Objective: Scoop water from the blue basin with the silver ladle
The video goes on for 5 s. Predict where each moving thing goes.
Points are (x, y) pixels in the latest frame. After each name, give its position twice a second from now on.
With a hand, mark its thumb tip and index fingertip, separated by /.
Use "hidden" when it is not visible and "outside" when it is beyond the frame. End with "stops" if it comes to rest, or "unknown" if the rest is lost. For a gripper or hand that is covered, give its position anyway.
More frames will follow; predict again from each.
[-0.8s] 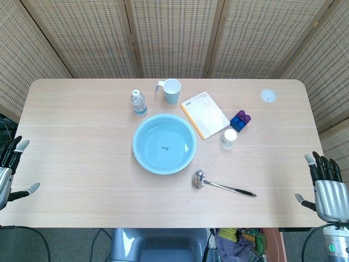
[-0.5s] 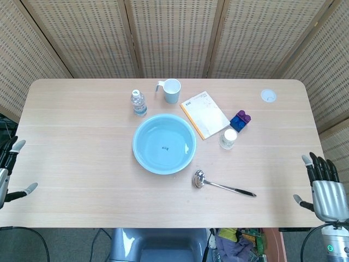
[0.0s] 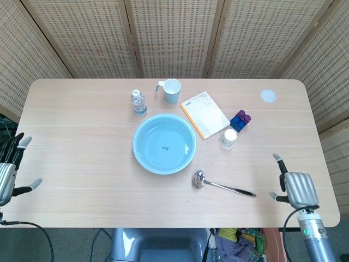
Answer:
silver ladle: (221, 186) (221, 186) (221, 186) (221, 186) (221, 185) (221, 185) (222, 186) (226, 188) (231, 186) (232, 169) (212, 143)
right robot hand: (270, 193)/(274, 154) (245, 200)/(243, 175) (235, 197)/(232, 180) (237, 199)/(236, 183) (239, 197)/(239, 185) (239, 195)/(240, 185) (240, 194)/(240, 185) (245, 194)/(245, 187) (252, 191)/(252, 185) (255, 172)/(254, 167) (234, 145)/(233, 140)

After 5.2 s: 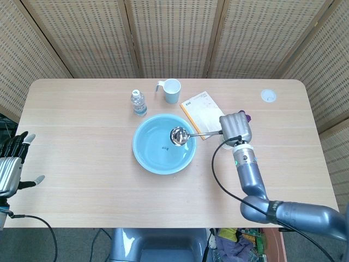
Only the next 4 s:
silver ladle: (201, 134) (193, 135) (190, 142) (186, 147) (183, 149) (183, 146) (181, 140) (184, 135) (187, 133)
right robot hand: (221, 136)/(221, 130) (204, 137)/(203, 132) (199, 141)/(197, 135) (193, 145)/(192, 140) (191, 148)/(189, 142) (192, 145)/(191, 140) (192, 139)/(191, 134) (195, 135)/(194, 130) (196, 133)/(195, 128)

